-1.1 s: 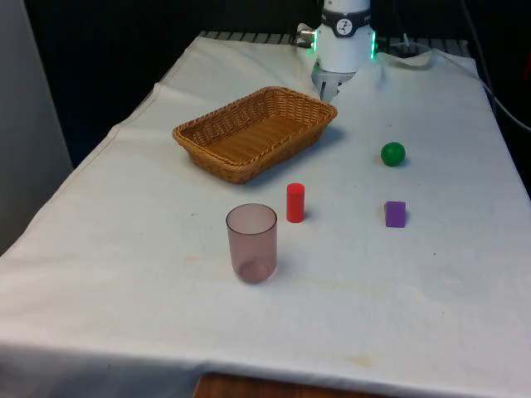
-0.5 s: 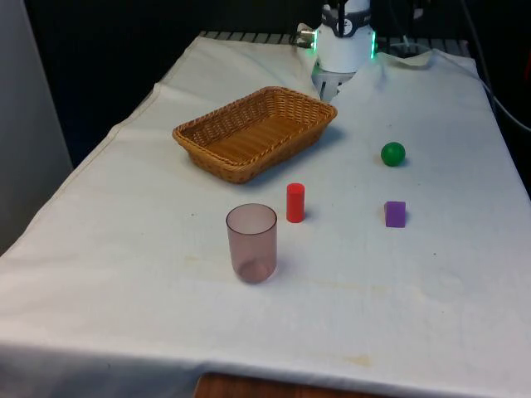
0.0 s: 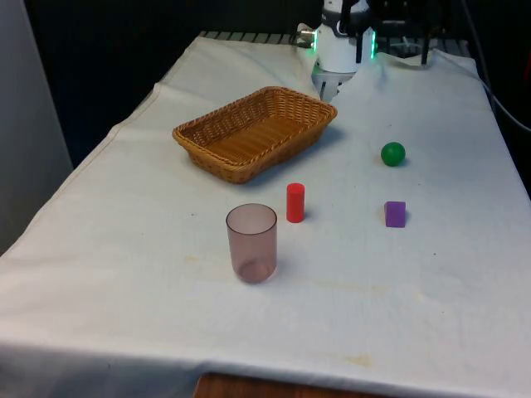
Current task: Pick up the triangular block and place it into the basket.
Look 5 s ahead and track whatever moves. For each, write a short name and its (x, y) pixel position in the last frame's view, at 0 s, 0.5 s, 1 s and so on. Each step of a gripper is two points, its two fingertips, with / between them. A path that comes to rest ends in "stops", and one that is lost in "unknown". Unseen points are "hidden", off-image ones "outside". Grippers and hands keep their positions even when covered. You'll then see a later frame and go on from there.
purple triangular block: (395, 214) (395, 214) (395, 214) (395, 214) (395, 214) (396, 214) (401, 210) (406, 185) (406, 159) (389, 150) (374, 130)
black two-finger gripper: (358, 62)/(424, 64) (373, 98)/(439, 101) (379, 130)/(444, 135) (376, 160)/(441, 166) (373, 191)/(435, 197) (376, 208)/(426, 213) (389, 211)/(413, 213) (393, 186)/(418, 189) (393, 160)/(419, 161) (377, 151)/(401, 152) (362, 131)/(386, 133)

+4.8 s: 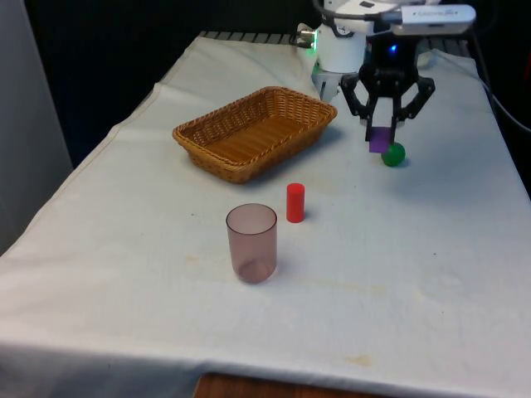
purple triangular block: (379, 139) (366, 116) (342, 102) (313, 94) (288, 98) (266, 110) (260, 120) (258, 130) (269, 137) (278, 140) (278, 140)
black two-finger gripper: (368, 140)/(392, 142) (354, 117)/(377, 119) (330, 103)/(353, 104) (302, 95)/(324, 97) (278, 99)/(298, 101) (257, 110)/(276, 112) (250, 120)/(270, 123) (248, 130)/(268, 133) (239, 127)/(274, 133) (231, 116)/(279, 123) (229, 97)/(278, 103)

